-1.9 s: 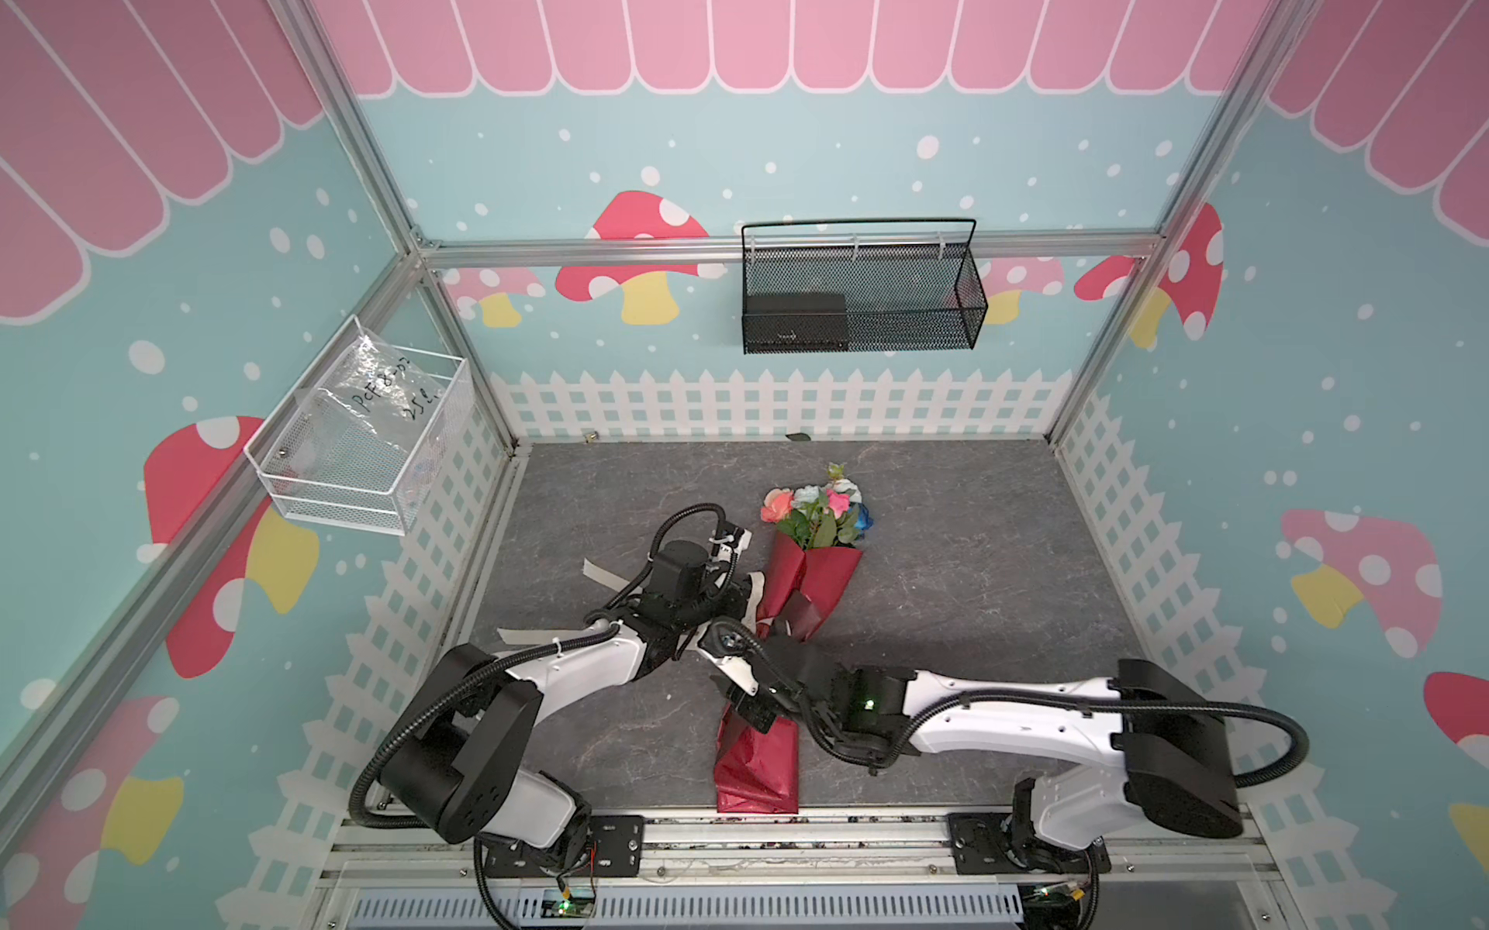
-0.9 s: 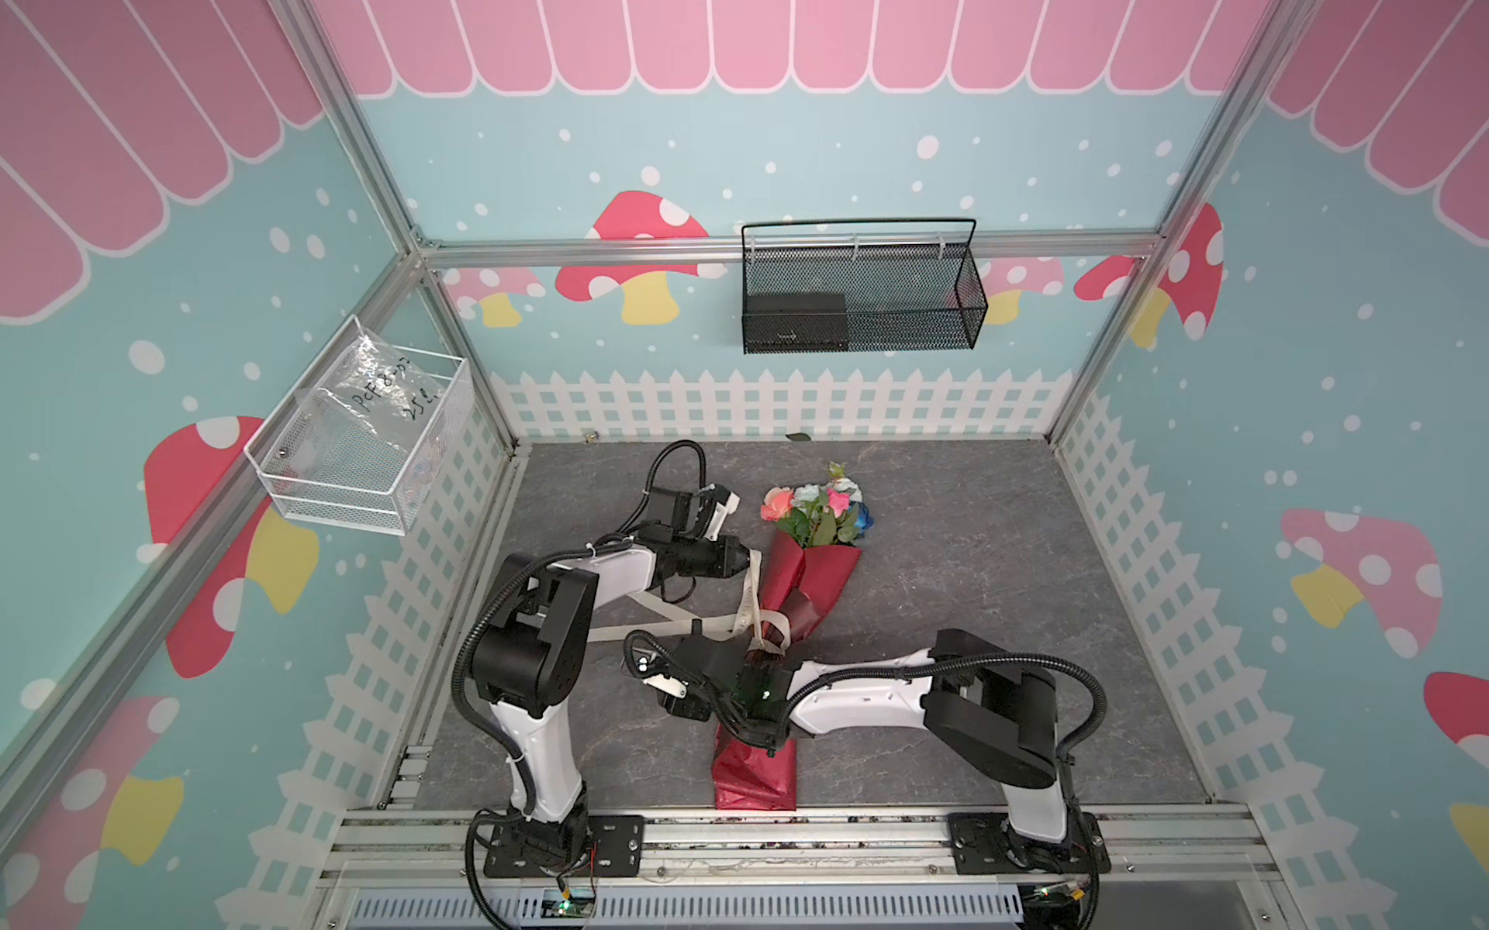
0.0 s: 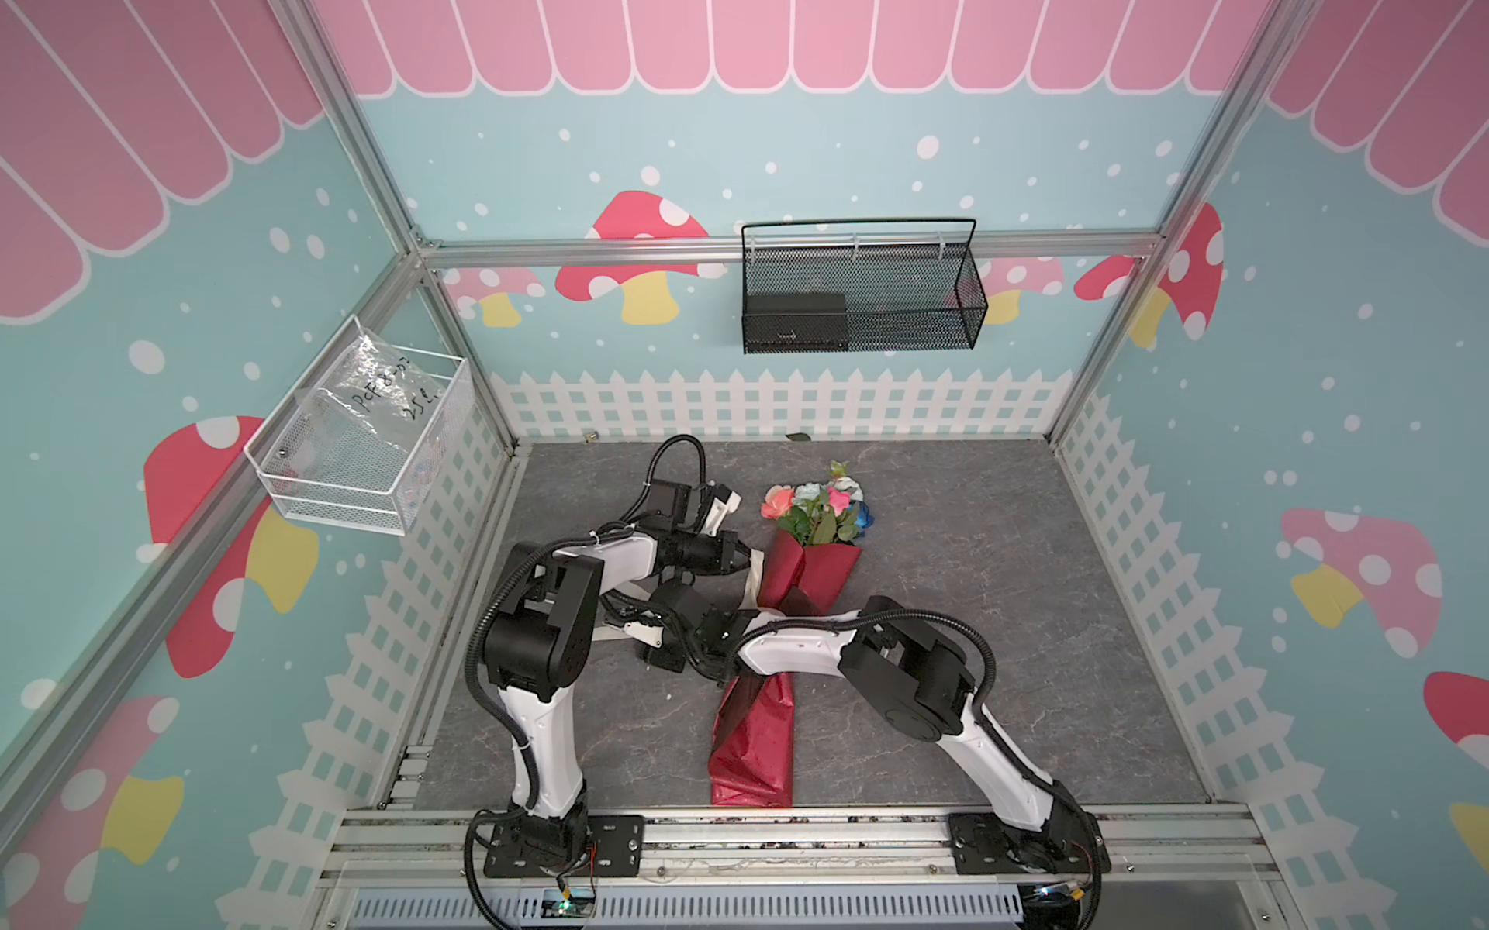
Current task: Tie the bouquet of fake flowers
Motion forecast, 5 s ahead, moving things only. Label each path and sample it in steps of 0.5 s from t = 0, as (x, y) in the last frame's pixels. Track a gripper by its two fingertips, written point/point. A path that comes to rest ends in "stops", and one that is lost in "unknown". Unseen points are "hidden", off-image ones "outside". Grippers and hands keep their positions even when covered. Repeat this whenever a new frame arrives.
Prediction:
right gripper: (635, 644)/(649, 663) (621, 642)/(635, 661) (625, 650)/(641, 670) (674, 662)/(691, 683) (716, 674)/(734, 697) (744, 684)/(763, 707) (735, 670)/(753, 693) (725, 673)/(747, 698) (714, 684)/(739, 709) (717, 691)/(745, 716) (723, 697)/(754, 721)

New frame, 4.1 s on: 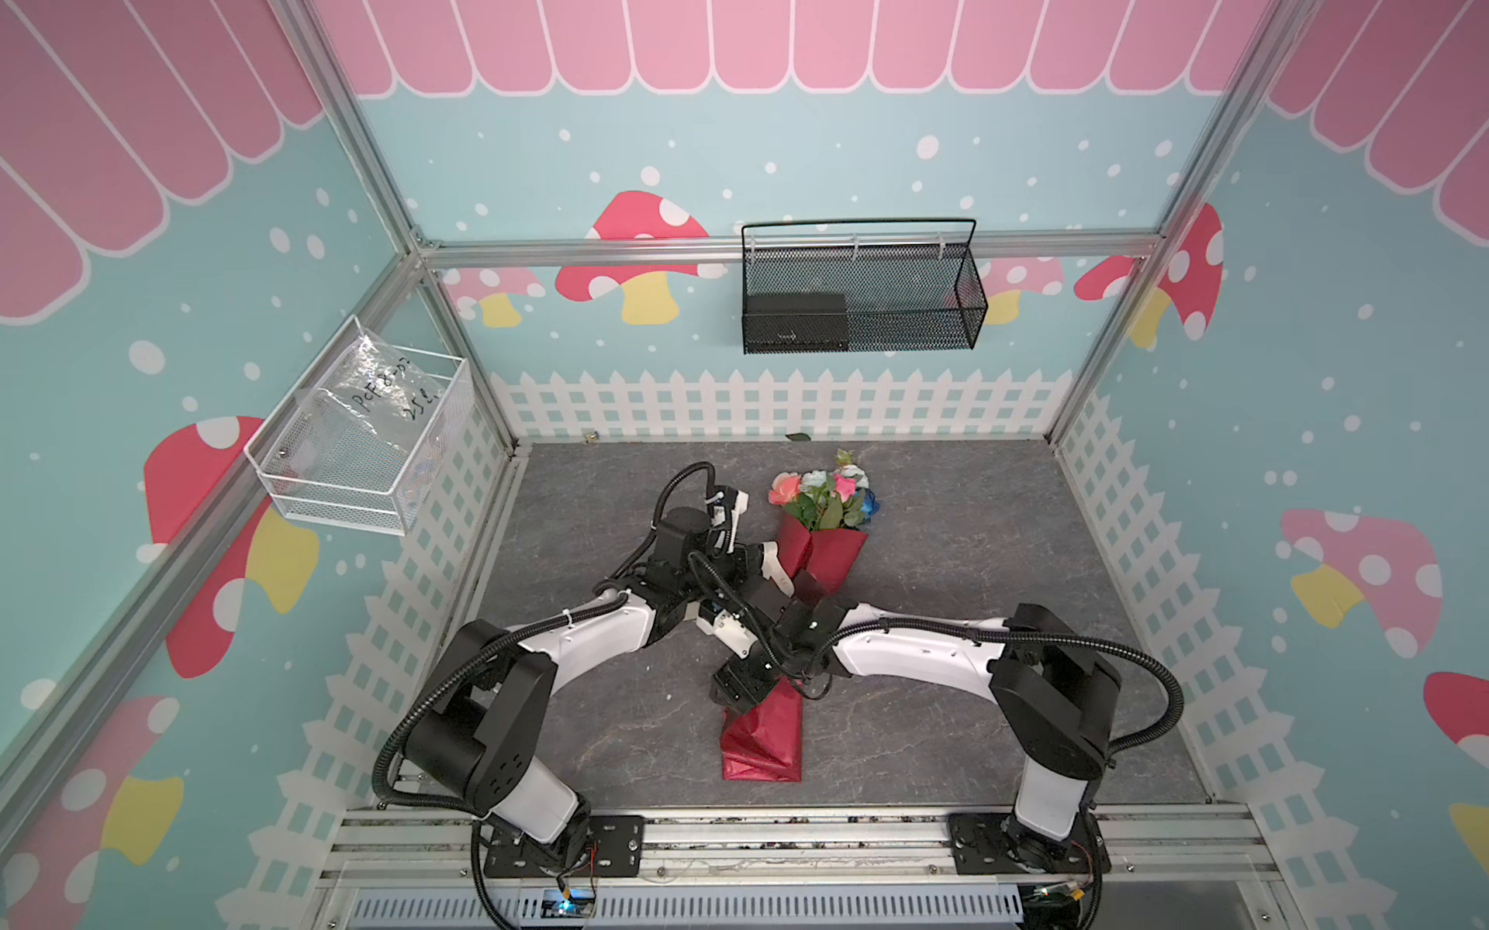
right gripper: (712, 686)/(738, 711) (718, 692)/(746, 717) (724, 698)/(755, 722) (721, 694)/(756, 719) (677, 683)/(698, 703) (631, 659)/(645, 676) (614, 640)/(630, 658) (616, 643)/(632, 661) (622, 646)/(642, 663) (642, 656)/(663, 672) (669, 668)/(690, 686)

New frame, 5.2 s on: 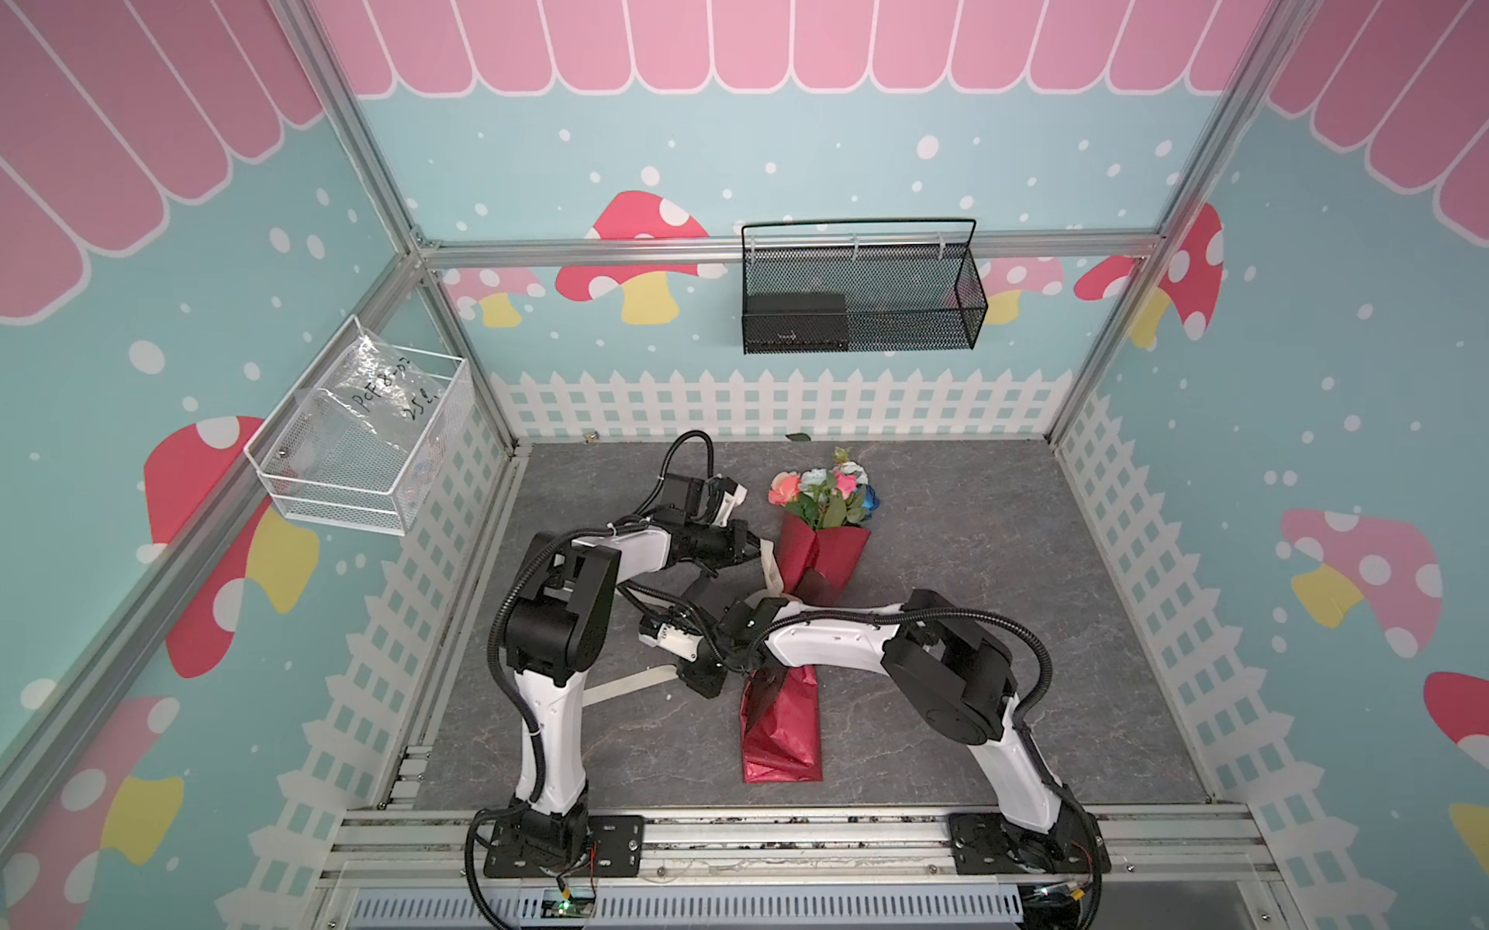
cream ribbon: (719, 623) (733, 623) (750, 625) (768, 628) stops
left gripper: (768, 542)/(765, 551) (766, 540)/(764, 551) (762, 571)/(758, 588) (758, 611)/(751, 635) (742, 630)/(734, 651) (725, 648)/(717, 668) (718, 660)/(708, 679) (748, 644)/(733, 667) (778, 629)/(758, 656) stops
right gripper: (682, 674)/(703, 693) (734, 668)/(753, 689) (798, 653)/(813, 683) (866, 635)/(875, 677) (868, 636)/(873, 675) (870, 638)/(871, 673) (872, 639)/(870, 671) (872, 637)/(870, 668) (872, 635)/(870, 666) (870, 637)/(868, 667) (862, 652)/(867, 678)

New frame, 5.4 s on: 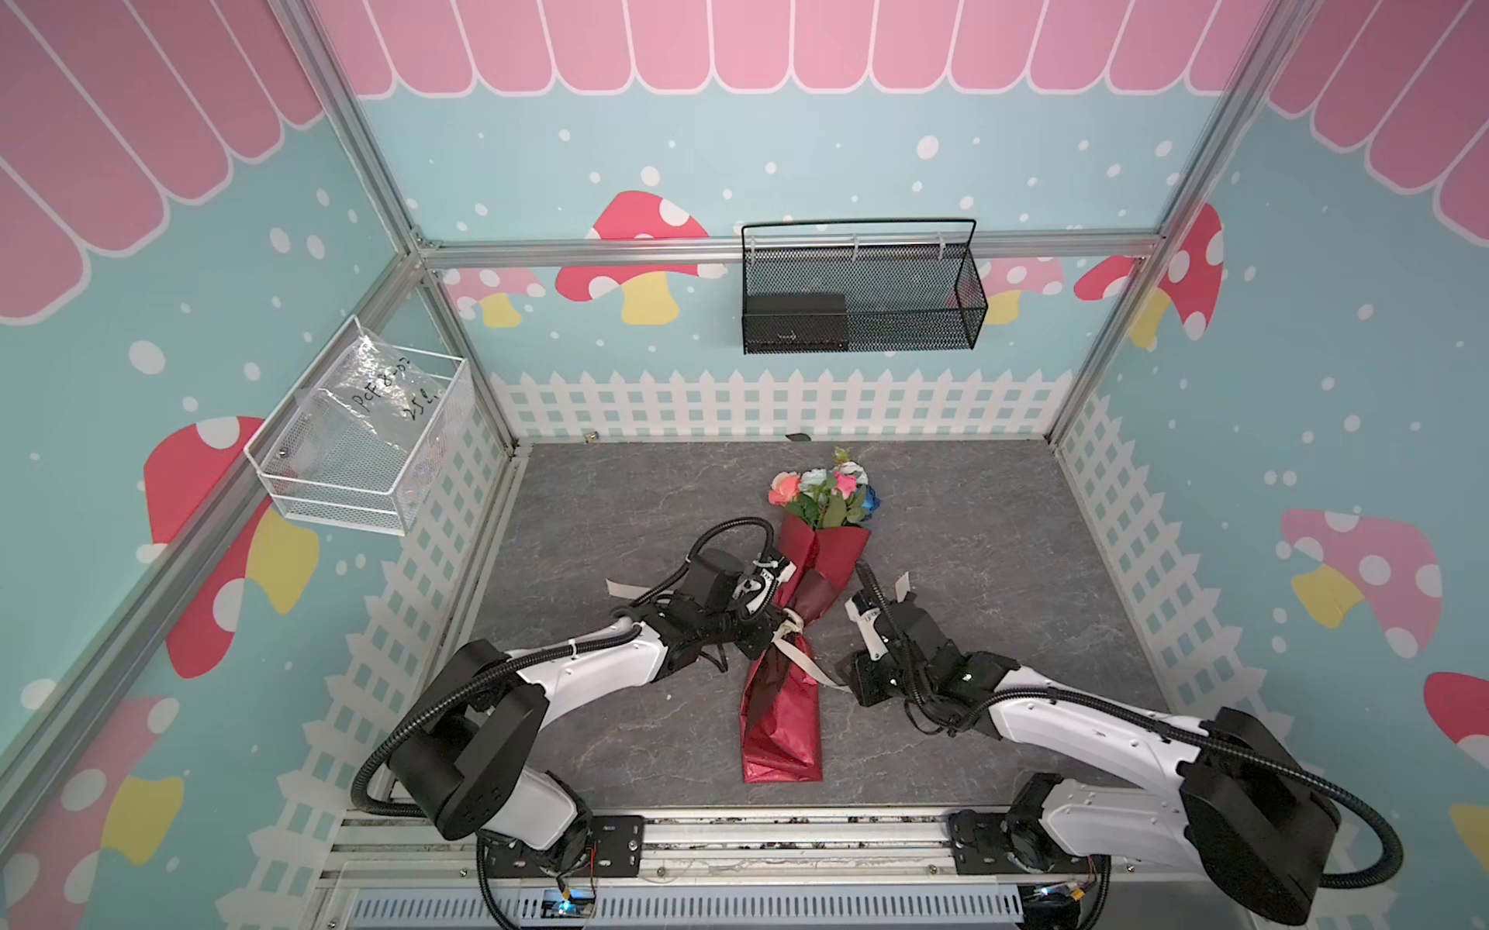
left gripper: (782, 623)/(770, 639) (782, 623)/(771, 639) (784, 623)/(772, 639) (785, 621)/(774, 637) (789, 620)/(777, 637) (791, 619)/(779, 635) (791, 623)/(779, 637) (780, 619)/(768, 639) (762, 597)/(753, 629) (765, 615)/(752, 643) (767, 620)/(756, 647)
right gripper: (847, 674)/(859, 695) (826, 689)/(842, 712) (828, 684)/(842, 708) (817, 657)/(828, 680) (804, 630)/(813, 653) (800, 629)/(807, 652) (796, 623)/(803, 645) (791, 625)/(798, 644) (782, 619)/(791, 638) stops

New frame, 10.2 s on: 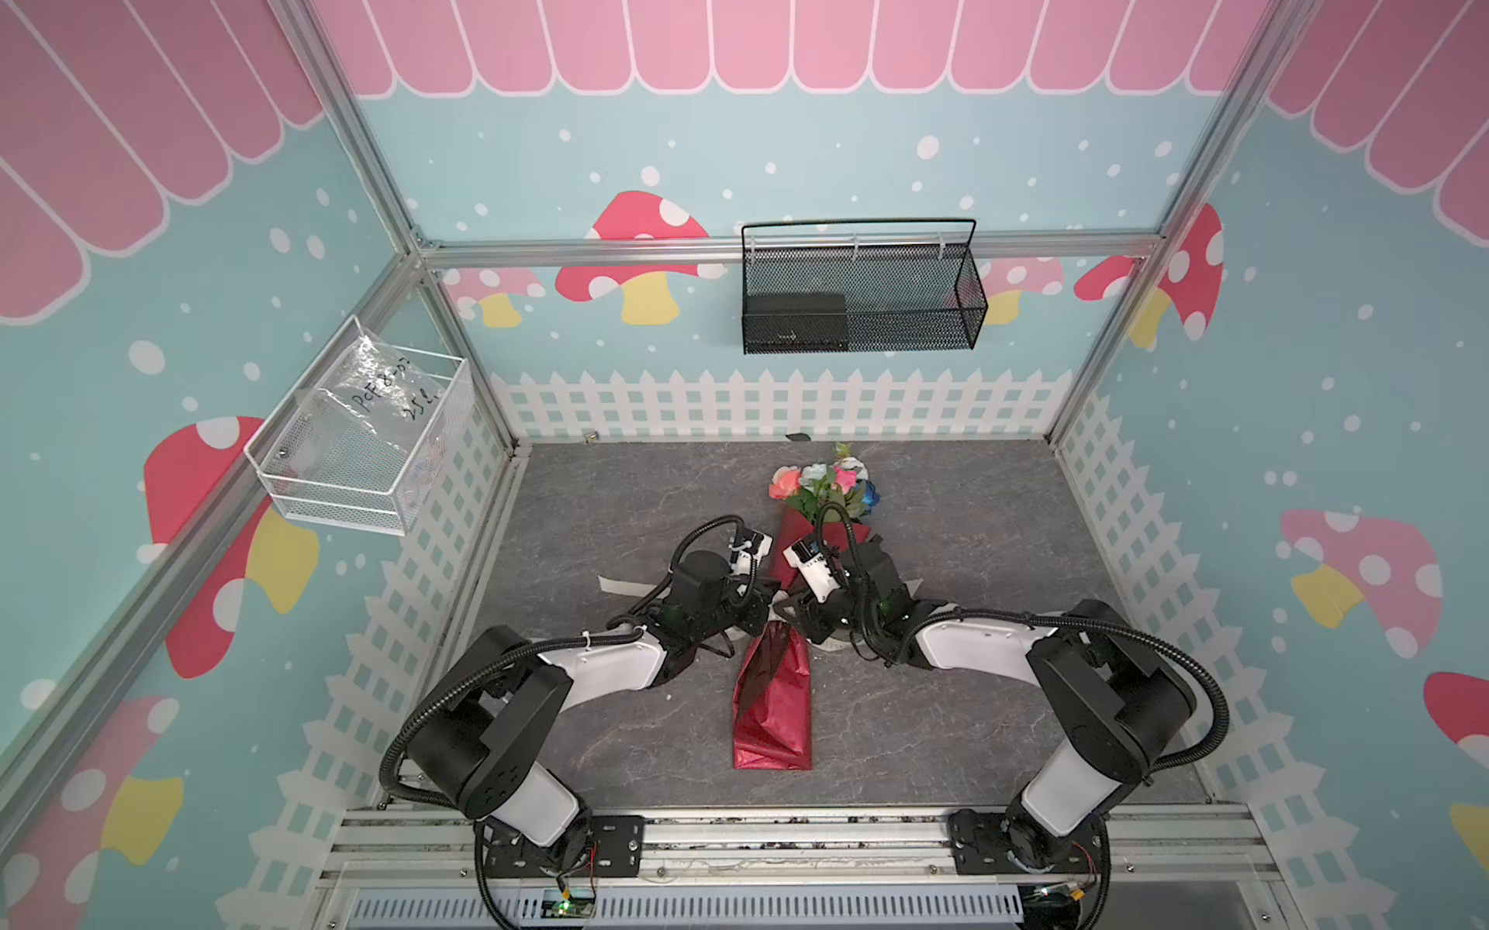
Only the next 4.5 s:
right gripper: (789, 607)/(803, 628) (801, 596)/(817, 621) (805, 598)/(821, 623) (815, 621)/(832, 646) (825, 644)/(843, 670) (818, 641)/(838, 668) (810, 632)/(833, 663) (806, 636)/(830, 666) (799, 635)/(823, 665) (793, 632)/(817, 663)

